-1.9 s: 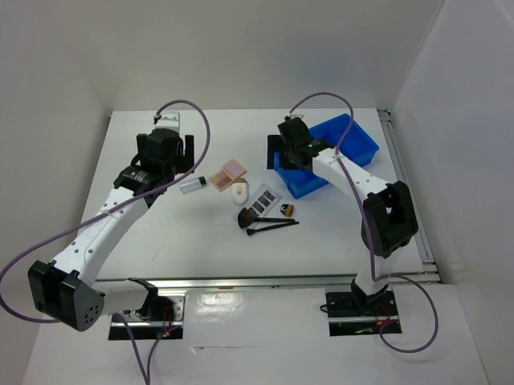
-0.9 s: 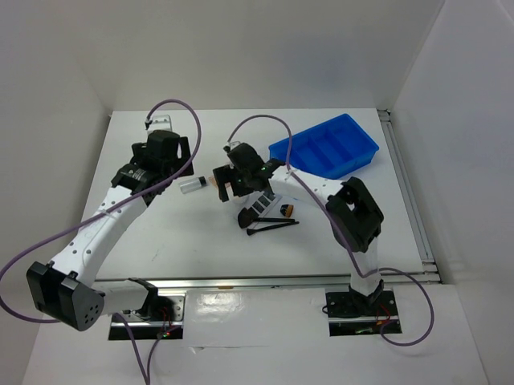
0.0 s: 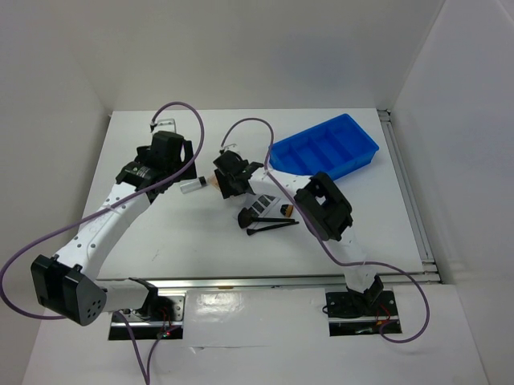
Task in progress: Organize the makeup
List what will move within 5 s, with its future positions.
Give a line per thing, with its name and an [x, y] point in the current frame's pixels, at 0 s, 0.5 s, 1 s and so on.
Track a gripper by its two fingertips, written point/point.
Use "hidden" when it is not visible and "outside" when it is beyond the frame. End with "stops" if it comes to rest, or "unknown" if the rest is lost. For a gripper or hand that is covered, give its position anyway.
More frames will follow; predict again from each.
white oval bottle with tan cap: hidden hidden [300, 141] [291, 154] [288, 165] hidden hidden [290, 167] stops
clear bottle with black cap: [193, 184] [193, 184] [193, 184] [193, 184] [193, 184] [193, 184] [193, 184] [193, 184] [192, 185] [196, 182] [211, 167]
robot's left gripper: [159, 172]/[188, 168] [159, 172]/[188, 169] [152, 161]/[182, 157] [153, 163]/[183, 158] [155, 166]/[184, 162] [154, 168]/[183, 162] [162, 178]/[185, 174] [177, 178]/[200, 182] [184, 177]/[206, 186] [183, 181]/[196, 185] [208, 169]/[218, 169]
robot's right gripper: [228, 193]/[246, 187] [229, 189]/[245, 183] [274, 134]/[292, 135] [288, 145]/[306, 147] [284, 148]/[303, 149] [228, 160]/[250, 155] [231, 177]/[252, 170] [274, 140]/[303, 139] [291, 142]/[321, 143] stops

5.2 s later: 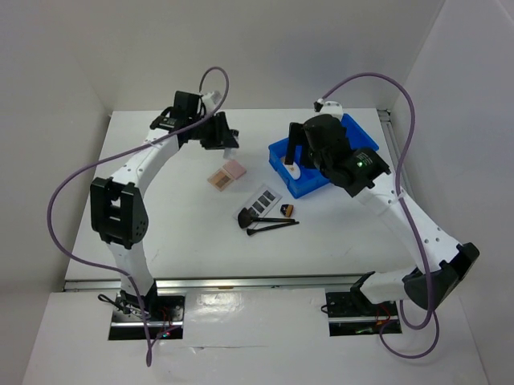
clear bottle with black cap: [231, 145] [265, 146] [292, 152] [295, 170] hidden hidden hidden hidden hidden hidden hidden
robot's left gripper: [231, 148]/[239, 147] [293, 154]/[299, 151] [297, 156]/[304, 153] [291, 161]/[306, 156] [202, 122]/[216, 115] [181, 156]/[196, 149] [181, 164]/[196, 157] [180, 164]/[195, 158] stops
robot's right gripper: [290, 151]/[320, 153] [313, 144]/[343, 152] [317, 147]/[348, 156] [317, 151]/[348, 159] [287, 178]/[315, 180] [282, 192]/[301, 194] [277, 205]/[298, 209] [276, 211]/[289, 213] [270, 193]/[277, 194] [264, 197]/[284, 192] [271, 205]/[290, 196]

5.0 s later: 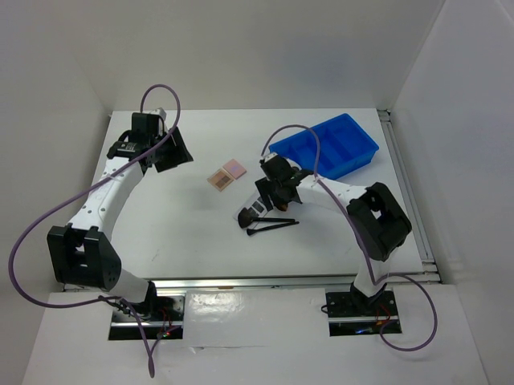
small black and gold kabuki brush: [281, 205] [280, 205] hidden hidden hidden hidden hidden [312, 155] stops
large black powder brush: [264, 219] [264, 219] [264, 219] [264, 219] [264, 219] [264, 219] [264, 219] [264, 219] [262, 217] [260, 210] [259, 208]
clear four-pan eyeshadow palette: [258, 205] [258, 205] [257, 205] [256, 205] [256, 205] [256, 205] [256, 205] [256, 204] [256, 202] [260, 197] [261, 195]
robot's right gripper: [271, 204]/[289, 196] [273, 206]/[288, 199] [274, 203]/[283, 198] [270, 175]/[279, 172] [301, 141]/[311, 142] [297, 143]/[317, 147] [289, 162]/[298, 162] [264, 222]/[278, 212] [263, 222]/[273, 214] [265, 215]/[267, 213] [260, 213]/[270, 206]

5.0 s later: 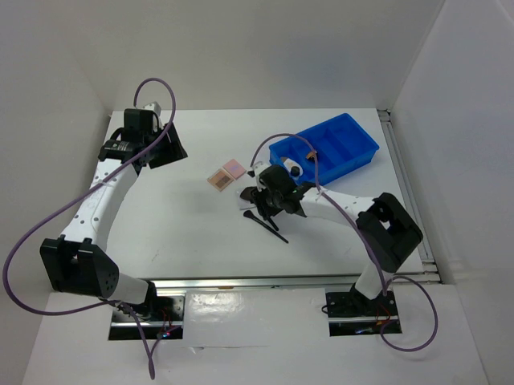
large black powder brush: [259, 208] [259, 208] [268, 151] [309, 146] [309, 152] hidden [307, 158] stops
robot's right gripper: [260, 213]/[270, 206] [264, 214]/[266, 212] [268, 161]/[271, 159] [312, 152]/[316, 151] [311, 157]/[318, 155] [303, 146]/[311, 144] [263, 201]/[281, 191] [256, 218]/[277, 206] [251, 222]/[271, 210] [251, 223]/[269, 211] [260, 232]/[274, 223]

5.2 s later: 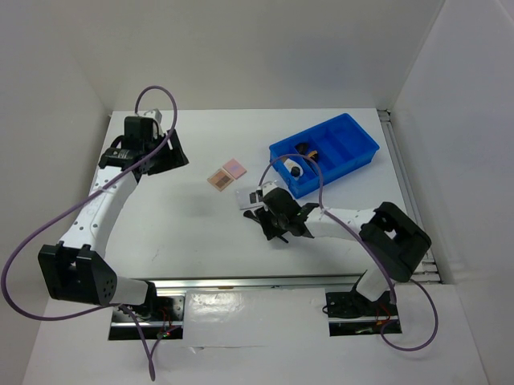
slim black makeup brush: [265, 226] [264, 219] [279, 195] [306, 158] stops
robot's left gripper: [167, 166]/[187, 160] [168, 167]/[187, 161] [168, 166]/[188, 160] [165, 164]/[185, 158] [165, 164]/[185, 159] [163, 164]/[184, 158] [152, 160]/[174, 153] [153, 163]/[174, 157] stops
robot's right gripper: [265, 231]/[277, 225] [267, 225]/[268, 224] [276, 179]/[278, 178] [311, 147]/[313, 147] [306, 154]/[321, 150] [272, 127]/[287, 123] [225, 165]/[243, 157] [222, 165]/[240, 155] [226, 169]/[243, 160] [230, 168]/[243, 161] [231, 168]/[242, 161]

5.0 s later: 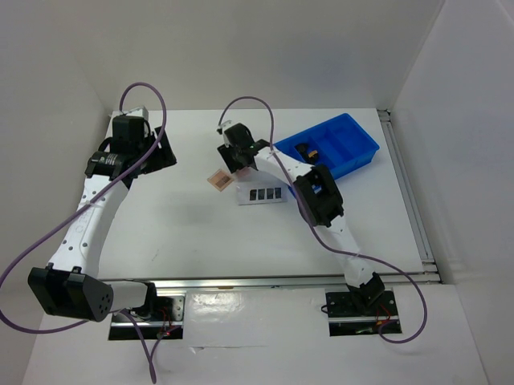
pink square compact: [240, 170] [274, 138] [337, 126] [340, 137] [332, 149] [329, 153] stops
tan square eyeshadow compact: [220, 180] [220, 180] [220, 180] [220, 180] [220, 180] [220, 180] [220, 180] [220, 180] [220, 179] [271, 142] [323, 105]
robot's right gripper: [231, 167]/[242, 160] [263, 117]/[277, 112] [339, 117]/[354, 119] [335, 132]/[349, 133] [316, 137]/[335, 138] [246, 122]/[266, 115] [216, 176]/[232, 160] [214, 185]/[230, 170] [214, 184]/[226, 172] [233, 140]/[249, 131] [329, 120]/[347, 124]

